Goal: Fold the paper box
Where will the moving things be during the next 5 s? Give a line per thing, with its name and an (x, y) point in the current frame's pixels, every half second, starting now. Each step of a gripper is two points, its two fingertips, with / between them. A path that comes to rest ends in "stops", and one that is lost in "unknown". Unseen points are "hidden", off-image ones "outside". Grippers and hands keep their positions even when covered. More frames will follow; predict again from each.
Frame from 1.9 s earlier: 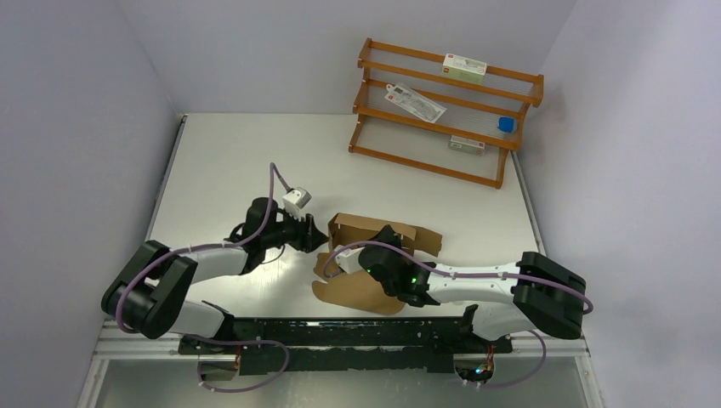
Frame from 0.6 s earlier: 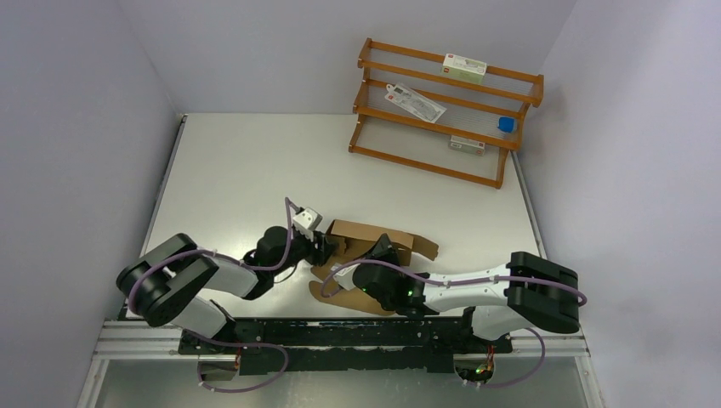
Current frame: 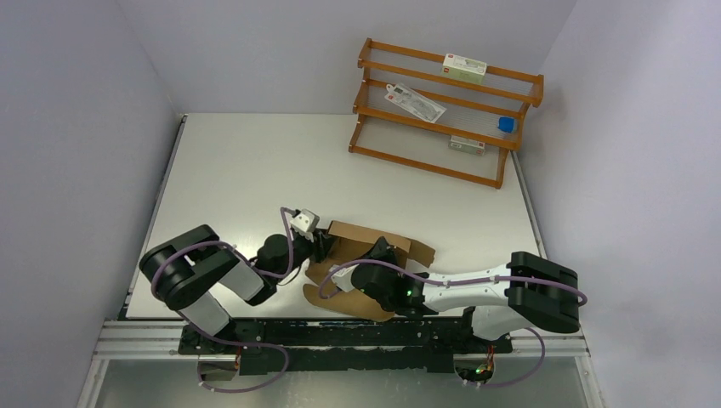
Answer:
brown cardboard box: (360, 268) (358, 269) (356, 269) (354, 268) (353, 267) (349, 270) (345, 273) (340, 275) (341, 271) (342, 259) (342, 257)
robot's left gripper: (331, 230)/(338, 235) (328, 227)/(333, 230) (319, 228)/(329, 232) (321, 226)/(326, 227) (319, 226)/(325, 226) (319, 225)/(326, 225) (300, 233)/(316, 233) (287, 234)/(311, 233) (284, 234)/(311, 233) (271, 230)/(299, 227) (272, 213)/(302, 209)
robot's right gripper: (380, 238)/(380, 238) (375, 239)/(375, 239) (372, 240)/(372, 240) (368, 240)/(368, 240) (367, 241)/(367, 241) (367, 241)/(367, 241) (360, 242)/(360, 242) (358, 242)/(358, 240) (359, 233)/(359, 232) (357, 225)/(356, 218) (355, 228)/(371, 206)

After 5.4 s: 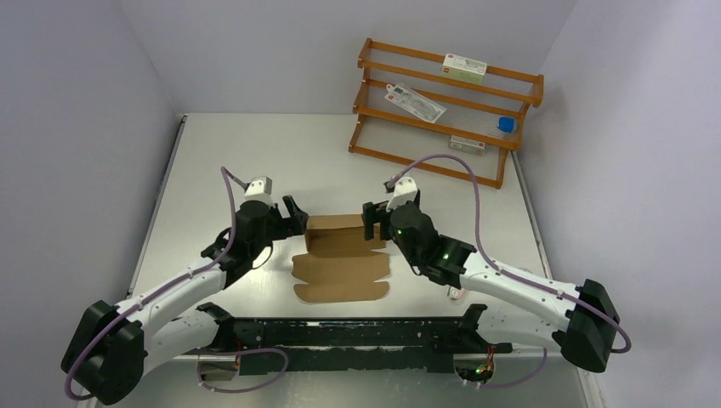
robot's left gripper: (278, 218)/(306, 214) (286, 222)/(312, 219) (292, 226)/(318, 223) stops
robot's right gripper: (364, 213)/(394, 205) (360, 214)/(384, 214) (361, 220)/(378, 221) (359, 220)/(370, 222) (358, 220)/(366, 223) (355, 221)/(361, 223) (358, 221)/(371, 224) (364, 229)/(387, 233) (357, 233)/(380, 238) (354, 238)/(373, 241) (346, 239)/(364, 239)

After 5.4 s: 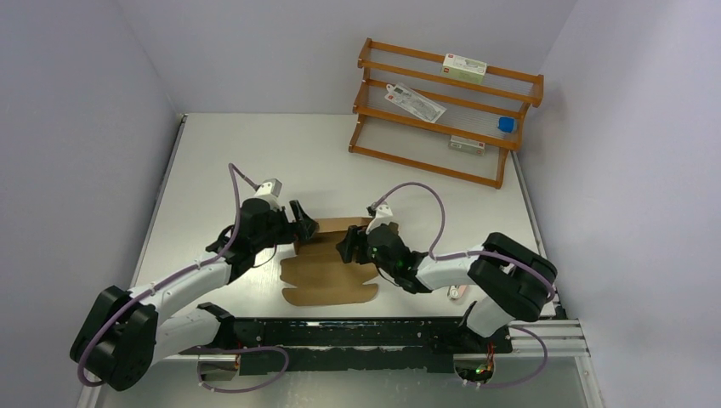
robot's left gripper: (294, 226)/(317, 224) (288, 226)/(313, 223) (287, 225)/(312, 222) (277, 220)/(304, 216) (277, 224)/(304, 220) (279, 225)/(306, 222) (282, 227)/(309, 224) stops
robot's right gripper: (338, 244)/(358, 241) (351, 239)/(374, 231) (348, 253)/(371, 243) (334, 256)/(357, 244) (362, 229)/(388, 216) (372, 209)/(395, 193) (365, 221)/(384, 204) (362, 229)/(374, 218) (357, 236)/(364, 231) stops

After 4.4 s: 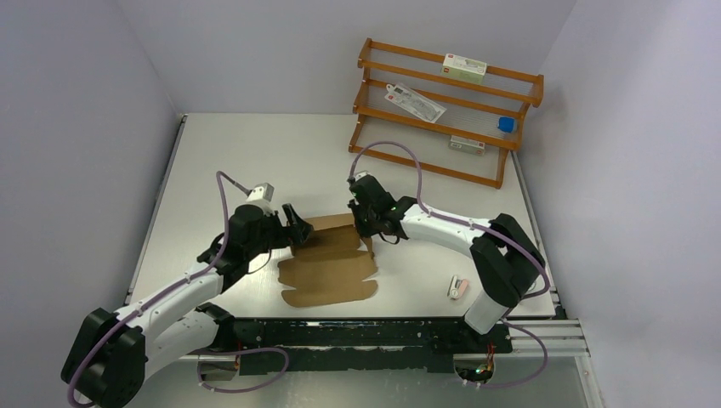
brown cardboard box: (328, 259) (328, 260) (321, 267) (319, 259) (313, 228) (310, 219) (307, 218) (306, 218) (301, 223) (294, 232) (290, 232)
robot's left gripper: (288, 229)/(312, 226) (286, 232)/(308, 229) (285, 230)/(306, 227) (282, 227)/(304, 224) (270, 216)/(296, 212) (303, 237)/(319, 239) (321, 255)/(328, 256) (325, 256)/(330, 257) (329, 257)/(334, 258) (330, 259)/(334, 260) (323, 262)/(328, 263)
robot's right gripper: (358, 230)/(361, 229) (356, 230)/(362, 228) (359, 232)/(364, 231) (352, 226)/(354, 226) (353, 213)/(354, 212) (353, 212)/(354, 212) (352, 216)/(356, 215) (362, 224)/(366, 223) (348, 230)/(352, 229) (333, 231)/(341, 230) (324, 234)/(333, 233)

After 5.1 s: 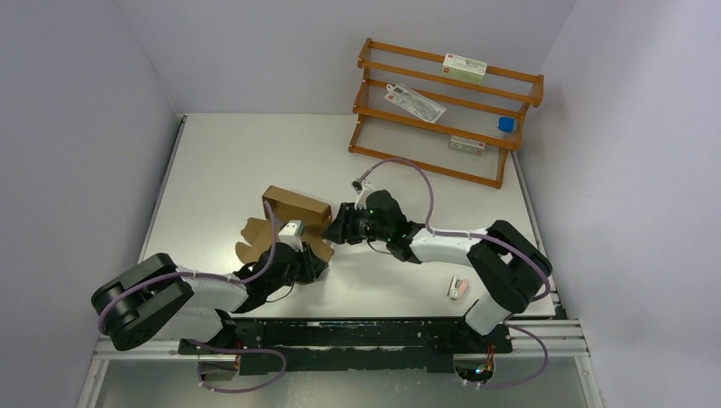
brown cardboard box: (290, 232) (280, 240) (274, 253) (275, 254) (275, 254) (276, 254) (281, 253) (291, 250) (297, 249) stops
robot's left gripper: (323, 262)/(327, 263) (320, 262)/(327, 263) (315, 259)/(326, 260) (287, 240)/(311, 240) (238, 214)/(269, 200) (219, 217)/(247, 199) (236, 228)/(263, 214) (248, 232)/(273, 220) (254, 231)/(278, 220) stops
robot's right gripper: (322, 234)/(331, 233) (313, 239)/(320, 237) (308, 241)/(314, 238) (308, 241)/(314, 238) (308, 241)/(314, 238) (308, 242)/(315, 239) (307, 240)/(315, 236) (308, 235)/(315, 232) (306, 230)/(315, 224) (313, 233)/(318, 225) (317, 237)/(322, 228)

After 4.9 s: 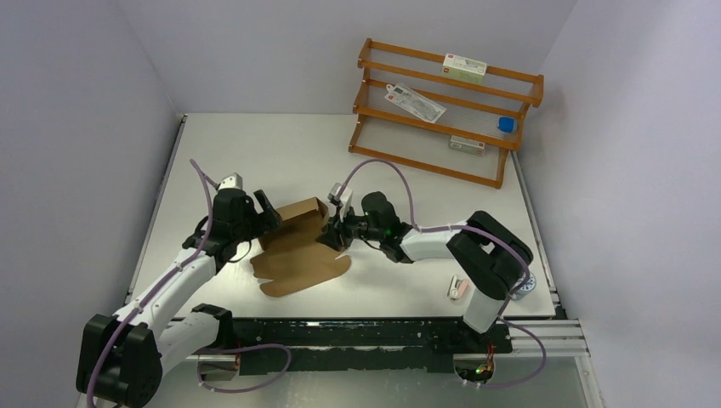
robot's left gripper: (253, 227)/(278, 216) (253, 227)/(278, 216) (253, 227)/(278, 216) (254, 227)/(279, 215) (257, 226)/(282, 215) (250, 223)/(276, 212) (269, 229)/(292, 225) (298, 276)/(323, 280) (308, 267)/(335, 272) (313, 266)/(335, 271) (321, 270)/(340, 276)
robot's right gripper: (316, 238)/(321, 229) (338, 212)/(345, 202) (353, 189)/(360, 181) (336, 209)/(340, 198) (332, 222)/(334, 211) (345, 224)/(349, 212) (348, 228)/(353, 216) (348, 234)/(353, 221) (346, 233)/(351, 221) (338, 235)/(342, 221) (327, 240)/(330, 222)

